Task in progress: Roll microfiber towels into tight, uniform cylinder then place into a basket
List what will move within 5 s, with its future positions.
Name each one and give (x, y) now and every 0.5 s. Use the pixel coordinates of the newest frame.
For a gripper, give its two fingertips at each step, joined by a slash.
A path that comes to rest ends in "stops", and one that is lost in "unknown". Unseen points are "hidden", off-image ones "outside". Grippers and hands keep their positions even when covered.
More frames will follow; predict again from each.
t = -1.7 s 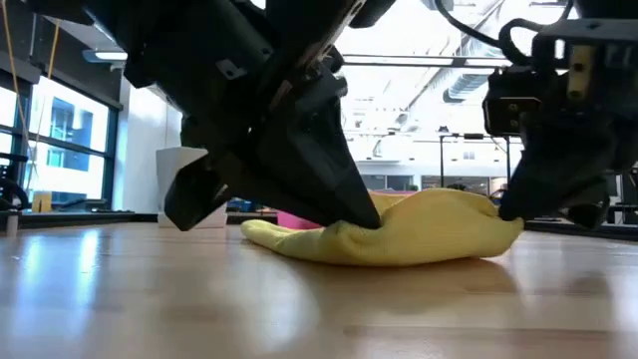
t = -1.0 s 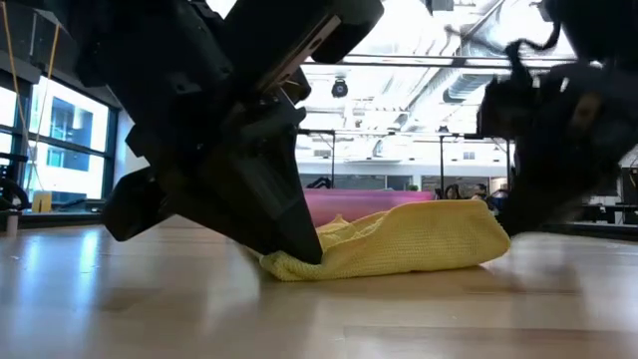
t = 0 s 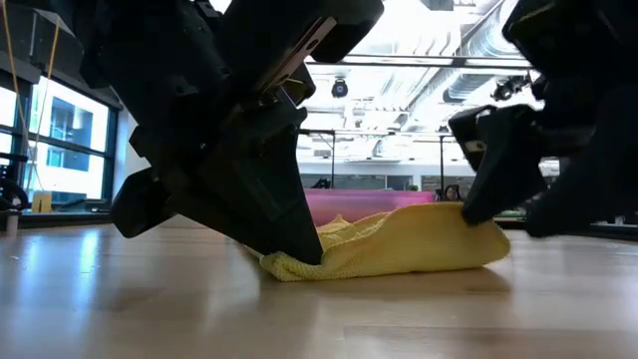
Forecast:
yellow microfiber towel: (381, 242) (369, 249) (365, 253) (362, 250) (361, 251) (361, 254) (370, 253) (382, 250) stops
robot's left gripper: (317, 259)/(317, 259) (319, 259)/(319, 259) (329, 258)/(330, 257) (335, 220)/(349, 209) (406, 102)/(426, 70) (422, 213)/(439, 206) (356, 248)/(367, 251) (328, 232)/(337, 237) (339, 212)/(349, 216) (365, 187)/(376, 195) (318, 223)/(314, 244)
robot's right gripper: (523, 223)/(467, 213) (451, 242)/(419, 228) (465, 269)/(434, 253) (463, 273)/(461, 273) (470, 280)/(470, 280) stops

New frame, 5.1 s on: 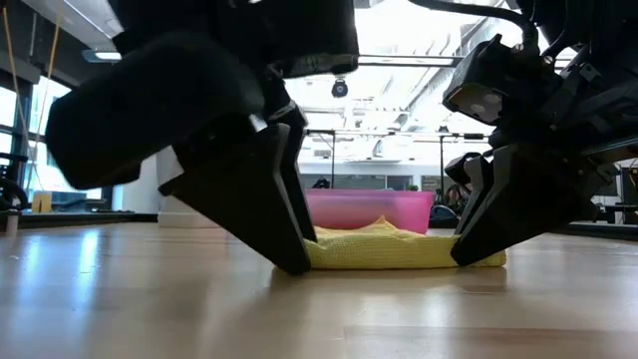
yellow microfiber towel: (387, 249) (379, 250) (378, 256) (372, 253) (364, 248) (358, 243) (358, 243) (354, 243) stops
robot's left gripper: (315, 235)/(310, 255) (294, 262)/(294, 265) (279, 266)/(279, 265) (265, 238)/(266, 238) (260, 247)/(261, 247) (256, 264)/(257, 264) (256, 265)/(257, 265) (256, 266)/(257, 266) (256, 266)/(257, 266) (268, 255)/(269, 255) (265, 240)/(274, 239)
robot's right gripper: (470, 280)/(470, 280) (472, 281)/(472, 281) (480, 260)/(480, 260) (452, 251)/(452, 251) (434, 261)/(434, 261) (447, 207)/(436, 219) (516, 177)/(474, 179) (459, 240)/(432, 227) (427, 240)/(409, 226) (434, 257)/(419, 248) (464, 270)/(462, 270)

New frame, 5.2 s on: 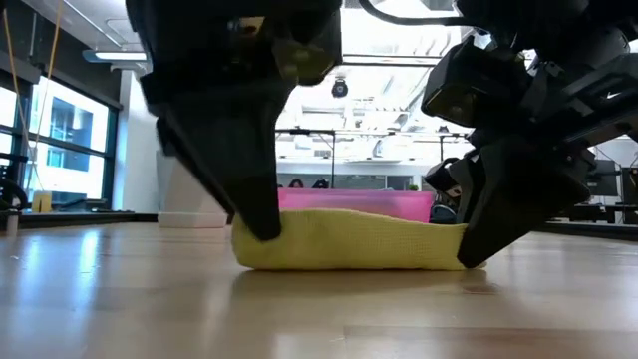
yellow microfiber towel: (354, 241) (354, 239) (354, 238) (357, 240) (361, 246) (364, 241) (367, 241) (366, 245) (366, 250) (368, 252) (373, 254)
robot's left gripper: (265, 223)/(275, 223) (293, 135)/(298, 126) (310, 159)/(301, 164) (306, 197)/(298, 218) (295, 241)/(288, 261) (273, 270)/(273, 271) (289, 271)/(289, 271) (291, 270)/(291, 271) (293, 269)/(293, 270) (300, 261)/(301, 262) (289, 243)/(290, 242)
robot's right gripper: (471, 273)/(470, 273) (474, 277)/(474, 277) (474, 277)/(473, 277) (473, 277)/(472, 277) (470, 273)/(468, 273) (513, 162)/(463, 169) (499, 230)/(458, 210) (454, 228)/(428, 206) (468, 262)/(439, 244) (465, 268)/(457, 265) (484, 271)/(484, 271)

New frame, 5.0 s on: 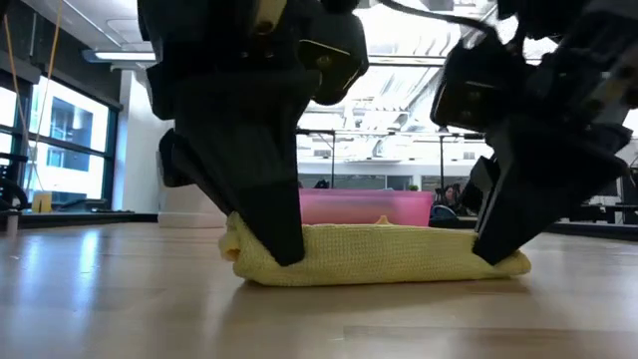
yellow microfiber towel: (373, 254) (383, 248) (380, 246) (380, 247) (383, 241) (383, 242) (381, 245) (380, 247) (402, 240) (424, 244) (428, 245)
robot's left gripper: (289, 243)/(290, 242) (294, 222)/(296, 220) (291, 229)/(292, 229) (285, 260)/(287, 260) (283, 263)/(285, 262) (283, 263)/(285, 263) (283, 263)/(285, 263) (299, 260)/(301, 260) (380, 209)/(384, 206) (332, 202)/(331, 199) (346, 150)/(343, 146)
robot's right gripper: (484, 271)/(484, 271) (496, 264)/(496, 265) (472, 260)/(472, 261) (501, 244)/(494, 257) (518, 111)/(485, 127) (520, 190)/(468, 187) (477, 239)/(432, 225) (466, 266)/(437, 254) (482, 281)/(479, 280) (526, 301)/(525, 301) (528, 302)/(528, 302)

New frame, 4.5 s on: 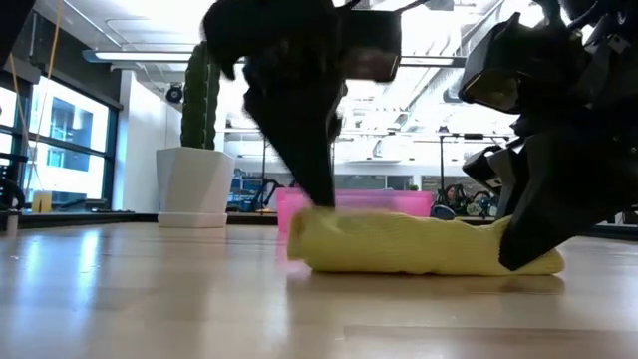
yellow microfiber towel: (424, 244) (428, 245) (433, 245) (430, 248) (451, 255) (479, 257) (492, 254) (491, 254) (490, 254) (511, 242) (535, 243)
robot's left gripper: (332, 202)/(331, 199) (346, 150)/(343, 146) (356, 191)/(354, 207) (356, 239)/(355, 252) (316, 276)/(317, 273) (361, 277)/(364, 274) (404, 263)/(408, 260) (427, 256)/(442, 244) (432, 249)/(454, 223) (422, 163)/(431, 138) (449, 85)/(451, 63)
robot's right gripper: (526, 301)/(525, 301) (528, 302)/(528, 302) (525, 300)/(525, 300) (523, 299)/(522, 299) (533, 236)/(499, 235) outside/(583, 161) outside/(570, 214) (594, 278)/(541, 257) (585, 292)/(570, 287) outside outside

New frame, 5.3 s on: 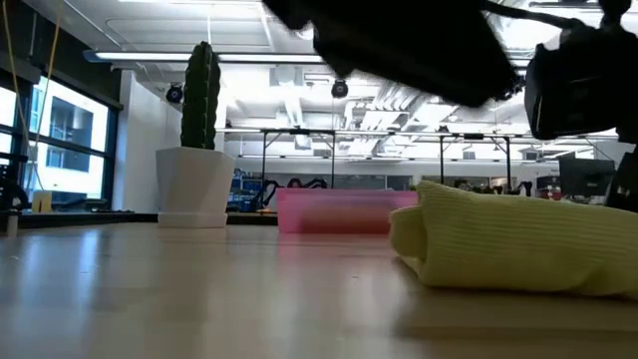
yellow microfiber towel: (553, 243) (578, 262) (602, 277) (595, 294) (593, 295) (591, 294) (600, 290) (605, 276) (591, 264) stops
robot's left gripper: (496, 75)/(514, 60) (483, 217)/(501, 232) (506, 287)/(535, 282) (521, 290)/(577, 247) (509, 284)/(560, 244) (506, 283)/(560, 238) (524, 258)/(580, 202) (608, 100)/outside (583, 180)/(622, 165) (521, 187)/(543, 196) (495, 239)/(511, 250)

